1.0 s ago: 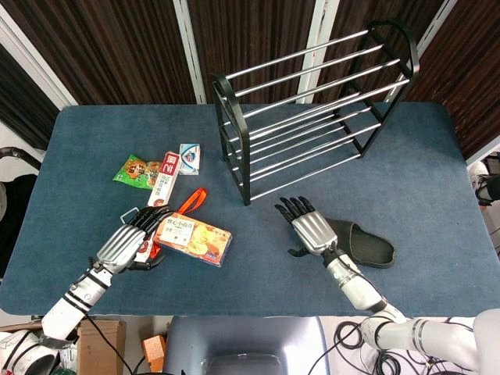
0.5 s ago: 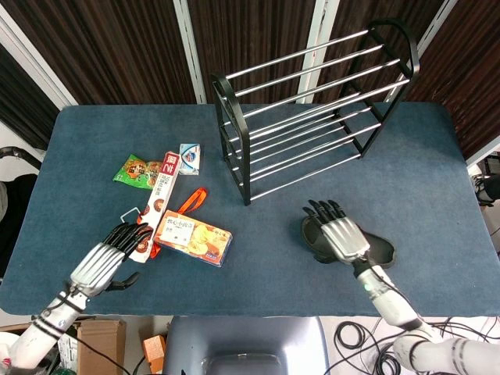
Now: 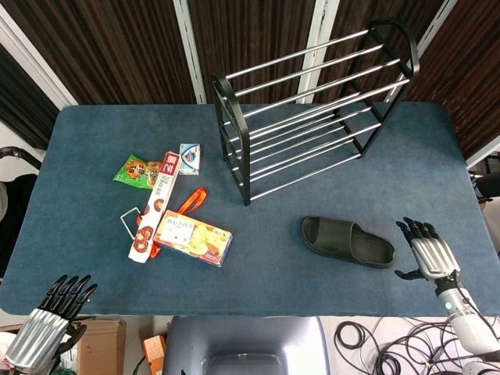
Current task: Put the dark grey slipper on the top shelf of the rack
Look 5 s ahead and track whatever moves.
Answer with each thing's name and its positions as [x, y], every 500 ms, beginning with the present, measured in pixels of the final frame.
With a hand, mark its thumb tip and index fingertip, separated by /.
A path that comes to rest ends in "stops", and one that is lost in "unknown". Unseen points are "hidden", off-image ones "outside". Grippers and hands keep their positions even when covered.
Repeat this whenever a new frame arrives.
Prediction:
dark grey slipper: [348, 241] [347, 241] [346, 240] [348, 215] [336, 206] [339, 206] [364, 168] [357, 139] [334, 114] [312, 109] [304, 125]
left robot hand: [85, 326]/[97, 285] [81, 327]/[88, 287] [80, 324]/[86, 285] [79, 324]/[84, 284] [74, 324]/[78, 282] [71, 323]/[75, 281] [74, 323]/[78, 281] [78, 323]/[83, 281] [75, 324]/[79, 281] [69, 323]/[73, 280] [67, 325]/[71, 281]
right robot hand: [395, 272]/[396, 223] [380, 269]/[381, 223] [373, 265]/[372, 230] [366, 245]/[373, 213] [352, 237]/[362, 205] [357, 239]/[367, 205] [374, 208]/[393, 176] [363, 179]/[386, 151] [337, 158]/[363, 131] [316, 151]/[341, 125] [320, 155]/[346, 118]

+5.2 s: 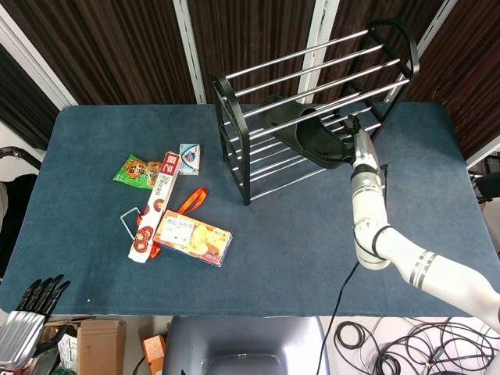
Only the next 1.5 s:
left robot hand: [66, 326]/[70, 282] [66, 326]/[71, 282] [67, 324]/[69, 280] [62, 313]/[55, 271]
right robot hand: [321, 156]/[348, 116] [315, 160]/[336, 116] [333, 180]/[352, 131] [385, 222]/[398, 163]

